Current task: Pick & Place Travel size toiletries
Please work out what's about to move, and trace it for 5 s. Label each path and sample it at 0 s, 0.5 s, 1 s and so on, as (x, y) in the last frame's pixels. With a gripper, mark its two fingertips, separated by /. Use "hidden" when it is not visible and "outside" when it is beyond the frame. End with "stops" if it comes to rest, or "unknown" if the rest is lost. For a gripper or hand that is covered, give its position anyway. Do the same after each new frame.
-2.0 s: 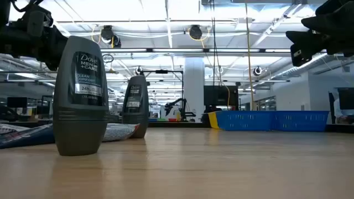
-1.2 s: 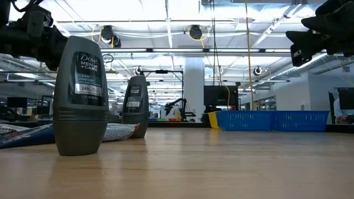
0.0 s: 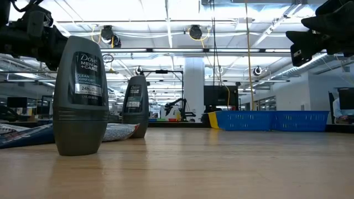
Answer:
robot's left gripper: (91, 54)/(91, 49) (91, 54)/(91, 49) (91, 49)/(91, 43) (91, 41)/(89, 31) (97, 38)/(88, 26) (110, 5)/outside (115, 12)/outside (127, 12)/outside (119, 29)/outside (112, 37)/(66, 4) (112, 46)/(72, 18)
robot's right gripper: (305, 33)/(291, 43) (305, 33)/(291, 43) (305, 31)/(291, 42) (304, 32)/(290, 42) (297, 35)/(286, 44) stops

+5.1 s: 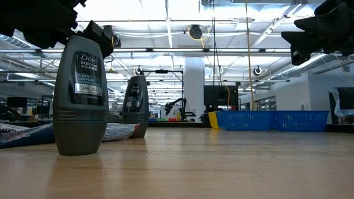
gray Dove roll-on deodorant: (81, 97) (83, 97) (84, 97) (88, 92) (119, 72) (182, 39) (219, 12) (224, 11) (225, 10) (226, 6) (227, 5)
robot's left gripper: (111, 50)/(72, 22) (120, 88)/(81, 70) (119, 106)/(79, 94) (118, 99)/(86, 91) (142, 58)/(120, 41) (215, 45)/(214, 27) (234, 12)/outside (233, 13)/outside (233, 13)/outside (236, 6)/outside (235, 6)/outside
robot's right gripper: (297, 35)/(286, 44) (297, 35)/(286, 44) (297, 35)/(286, 44) (297, 35)/(286, 44) (297, 35)/(286, 44) (290, 32)/(280, 43) (273, 19)/(264, 30) (251, 14)/(244, 24) (245, 8)/(234, 23) (230, 1)/(221, 18) (214, 4)/(210, 18)

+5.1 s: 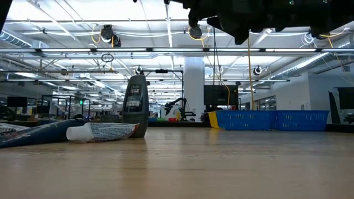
gray Dove roll-on deodorant: (227, 5) (227, 6) (233, 9) (250, 48) (268, 78) (283, 90) (290, 97) (293, 101) hidden hidden hidden
robot's left gripper: (235, 6)/outside (230, 16)/outside (203, 12)/outside (181, 27)/(190, 11) (183, 25)/(192, 8) (183, 25)/(192, 8) (183, 25)/(192, 8) (183, 25)/(192, 8) (183, 25)/(192, 8) (183, 24)/(189, 5) (173, 34)/(174, 17)
robot's right gripper: (214, 5)/(210, 17) (214, 6)/(210, 18) (221, 17)/(219, 26) (244, 63)/(248, 65) (275, 94)/(281, 91) (287, 102)/(292, 98) (292, 110)/(298, 105) (292, 114)/(298, 109) (288, 114)/(295, 108) (271, 107)/(278, 106) (251, 72)/(254, 78)

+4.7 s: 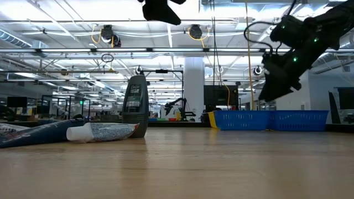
gray Dove roll-on deodorant: (136, 108) (136, 108) (136, 108) (136, 108) (136, 108) (136, 108) (148, 93) (161, 78) (177, 62) (198, 43) (216, 29)
robot's left gripper: (181, 23)/(184, 4) (165, 51)/(167, 41) (156, 76)/(158, 71) (151, 88)/(151, 84) (150, 97)/(149, 92) (150, 99)/(149, 92) (151, 94)/(151, 92) (160, 85)/(160, 83) (192, 36)/(194, 31) (207, 15)/(209, 10) (223, 13)/(225, 7)
robot's right gripper: (259, 94)/(265, 97) (248, 58)/(249, 66) (249, 38)/(245, 50) (247, 43)/(243, 54) (240, 47)/(237, 58) (239, 41)/(235, 53) (239, 41)/(235, 53) (239, 41)/(235, 53) (239, 40)/(235, 52) (237, 19)/(231, 33) (221, 24)/(217, 37)

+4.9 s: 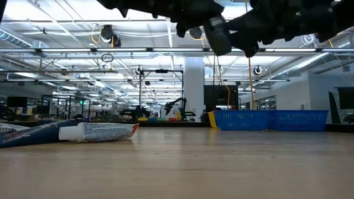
gray Dove roll-on deodorant: (215, 29) (220, 29) (219, 30) (223, 31) (241, 49) (265, 74) (274, 87) (279, 96) (284, 104) (287, 111) (288, 115)
robot's left gripper: (222, 14)/(224, 8) (224, 15)/(226, 9) (223, 20)/(225, 12) (218, 27)/(225, 10) (202, 36)/(208, 20) (198, 41)/(203, 24) (199, 40)/(203, 21) stops
robot's right gripper: (225, 24)/(220, 37) (213, 33)/(209, 44) (213, 36)/(210, 46) (217, 36)/(213, 46) (240, 59)/(240, 63) (268, 86)/(270, 86) (280, 97)/(285, 94) (287, 106)/(292, 102) (288, 111)/(294, 106) (287, 111)/(292, 105) (280, 105)/(287, 99)

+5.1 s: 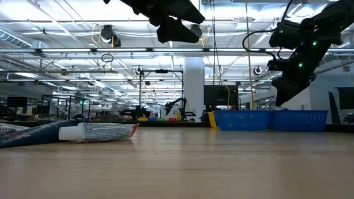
black oval item in clear wrapper: hidden hidden hidden hidden hidden hidden hidden (102, 119) (122, 98) (162, 66) (188, 41)
robot's left gripper: (199, 39)/(203, 21) (174, 59)/(178, 47) (124, 78)/(135, 81) (108, 91)/(125, 96) (105, 110)/(122, 117) (101, 120)/(116, 129) (107, 127)/(107, 127) (110, 112)/(110, 112) (120, 81)/(120, 81) (156, 54)/(156, 54) (176, 22)/(176, 22)
robot's right gripper: (279, 102)/(286, 97) (265, 88)/(271, 90) (245, 59)/(246, 67) (239, 60)/(241, 67) (237, 64)/(239, 70) (237, 64)/(239, 70) (237, 64)/(239, 70) (237, 63)/(239, 69) (237, 63)/(239, 69) (230, 53)/(231, 61) (224, 44)/(223, 54)

